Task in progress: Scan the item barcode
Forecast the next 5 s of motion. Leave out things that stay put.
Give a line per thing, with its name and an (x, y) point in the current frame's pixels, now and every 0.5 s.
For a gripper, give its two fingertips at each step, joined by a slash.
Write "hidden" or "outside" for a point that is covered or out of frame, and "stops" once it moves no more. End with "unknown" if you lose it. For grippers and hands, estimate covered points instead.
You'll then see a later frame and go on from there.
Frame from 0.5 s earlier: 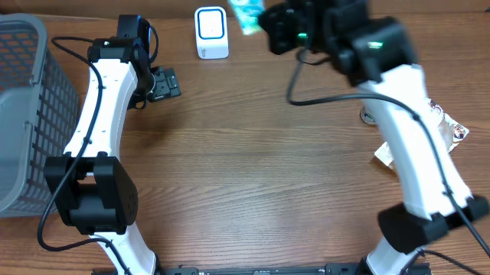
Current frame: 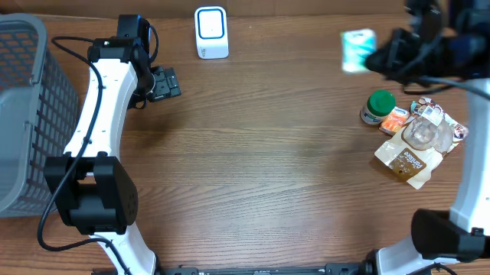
teal and white tissue pack: (358, 50) (367, 80) (375, 110) (382, 134) hidden hidden (382, 134) stops
robot's left gripper: (136, 103)/(172, 93) (136, 103)/(172, 93) (136, 103)/(172, 93) (136, 103)/(172, 93) (136, 103)/(172, 93) (136, 103)/(172, 93) (136, 103)/(172, 93) (136, 103)/(172, 93) (136, 103)/(172, 93) (136, 103)/(172, 93) (144, 96)/(183, 88)
robot's right gripper: (370, 71)/(370, 71) (422, 99)/(422, 99) (398, 108)/(419, 126) (378, 100)/(406, 115) (360, 143)/(400, 140) (356, 118)/(401, 108) (338, 135)/(382, 120) (329, 163)/(368, 148) (322, 167)/(358, 153) stops

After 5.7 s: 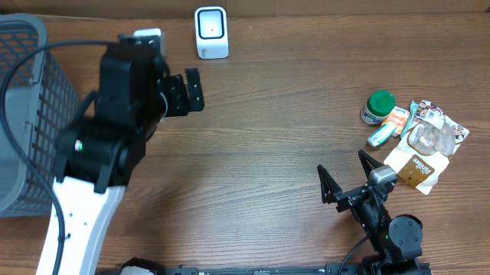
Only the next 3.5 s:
robot's left gripper: (148, 79)/(196, 76) (116, 109)/(160, 104) (114, 151)/(158, 148) (127, 159)/(169, 162) stops

